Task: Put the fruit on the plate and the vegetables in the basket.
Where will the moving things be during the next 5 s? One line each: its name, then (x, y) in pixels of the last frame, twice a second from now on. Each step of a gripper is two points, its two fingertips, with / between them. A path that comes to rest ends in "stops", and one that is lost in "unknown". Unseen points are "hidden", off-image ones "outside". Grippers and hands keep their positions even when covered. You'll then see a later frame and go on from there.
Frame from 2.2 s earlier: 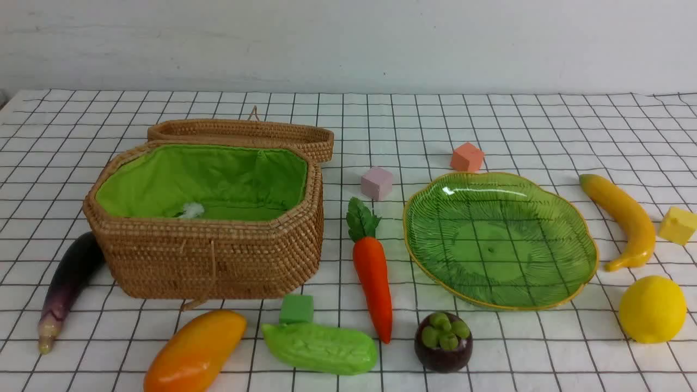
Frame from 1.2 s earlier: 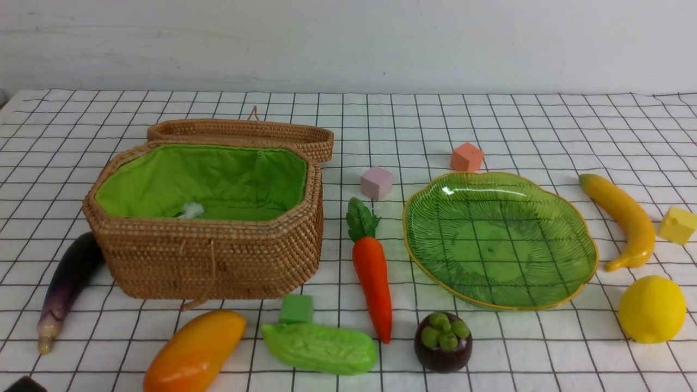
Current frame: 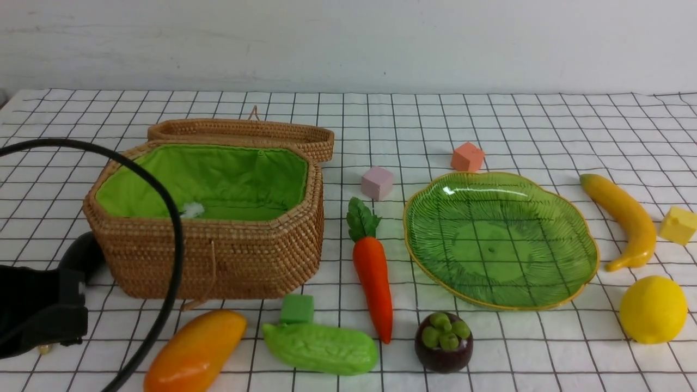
purple eggplant: (69, 284) (69, 284) (68, 284) (66, 283) (42, 254) (75, 183) (189, 173) (210, 211) (213, 216) stops
orange mango: (195, 352) (195, 352) (195, 352) (195, 352) (195, 352) (195, 352) (195, 352) (195, 352) (195, 352) (195, 352) (213, 344)
robot's left gripper: (78, 325)/(78, 325) (9, 322)/(9, 322) (26, 334)/(27, 334) (14, 305)/(60, 305) (36, 322)/(60, 323) (31, 154)/(56, 171) (143, 165)/(152, 186) (131, 129)/(172, 152) (163, 363)/(169, 366) (165, 327)/(216, 367) (164, 355)/(207, 385)
robot's right gripper: outside outside outside outside outside outside outside (693, 310)/(696, 308) outside outside outside

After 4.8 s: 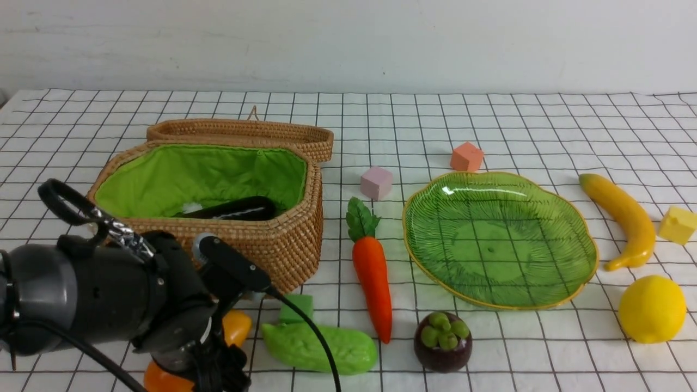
orange mango: (197, 353) (237, 330) (474, 247) (491, 246) (509, 244) stops
green bumpy cucumber: (320, 348) (320, 348) (320, 348) (320, 348) (320, 348) (320, 348) (318, 348) (299, 333) (259, 262) (230, 224) hidden
robot's left gripper: (177, 348)/(216, 381) (212, 316)/(257, 360) (459, 235)/(481, 279) (485, 209)/(511, 250) (452, 187)/(483, 209) (318, 259)/(318, 259) (339, 306)/(347, 356) (328, 336)/(330, 377) (253, 190)/(265, 235) (201, 128)/(221, 181) (201, 145)/(233, 169)

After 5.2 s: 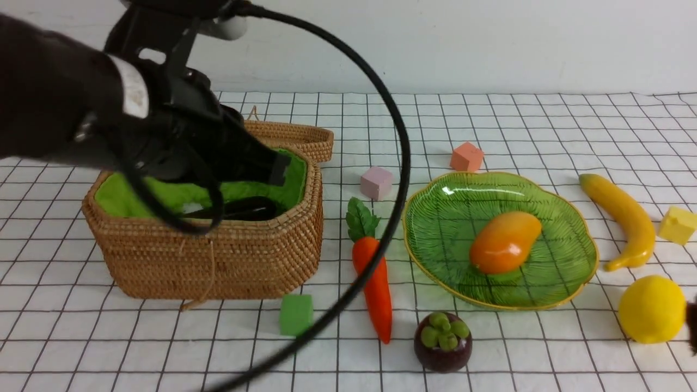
orange carrot with leaves: (371, 270) (371, 270) (371, 270) (371, 269) (344, 230) (203, 93) (206, 187) (216, 211) stops
robot's left gripper: (243, 153)/(245, 154) (154, 321)/(154, 321) (69, 300)/(69, 300) (66, 299)/(66, 299) (65, 315)/(65, 315) outside outside outside/(0, 338) (14, 364)/(16, 367) (14, 373)/(15, 376) (13, 374)/(15, 377)
robot's right gripper: outside (463, 279)/(471, 277) (362, 287)/(389, 278) (368, 313)/(393, 305) (369, 284)/(392, 280) (229, 149)/(243, 126) (217, 166)/(247, 112) (449, 135)/(454, 133) (444, 336)/(498, 315) (418, 356)/(465, 335) (416, 353)/(461, 334)

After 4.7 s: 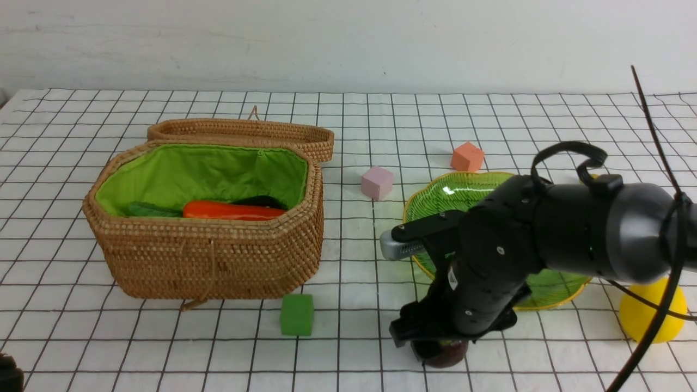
dark purple mangosteen: (440, 339) (448, 314) (469, 211) (459, 233) (453, 245) stops
yellow lemon: (652, 309) (652, 309) (652, 309) (652, 309) (652, 309) (657, 311) (653, 268) (594, 253) (564, 241) (552, 233) (552, 233)
yellow banana: hidden hidden (626, 219) (626, 219) (626, 219) (626, 219) (626, 219) (626, 219) (626, 219) (627, 206) (630, 172)
robot's left gripper: (14, 374)/(15, 377) (13, 373)/(16, 378) (15, 319)/(19, 325) (10, 291)/(24, 314) (13, 296)/(21, 309) (15, 300)/(20, 310) (20, 301)/(25, 311) (96, 283)/(103, 292) (98, 284)/(105, 293) (100, 286)/(106, 296) (103, 291)/(110, 301)
robot's right gripper: (417, 354)/(462, 335) (419, 339)/(466, 320) (452, 208)/(497, 199) (453, 212)/(504, 200) (659, 265)/outside (618, 308)/(679, 332) (628, 286)/(687, 305) (551, 239)/(604, 250) (604, 199)/(657, 207) (621, 230)/(667, 243) (622, 244)/(649, 252)

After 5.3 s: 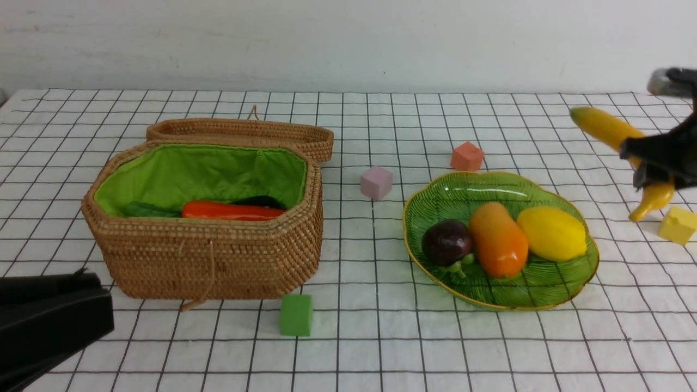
yellow banana: (632, 152) (576, 173) (520, 193) (485, 206) stops
robot's left gripper: (104, 294)/(111, 305) (108, 306)/(114, 317) (108, 307)/(115, 318) (107, 297)/(114, 309) (27, 288)/(27, 288) outside outside outside outside outside (38, 389)/(38, 389)
robot's right gripper: (633, 185)/(662, 188) (529, 166)/(537, 142) (520, 177)/(527, 153) (521, 191)/(532, 153) (660, 129)/(676, 123) outside outside outside outside stops

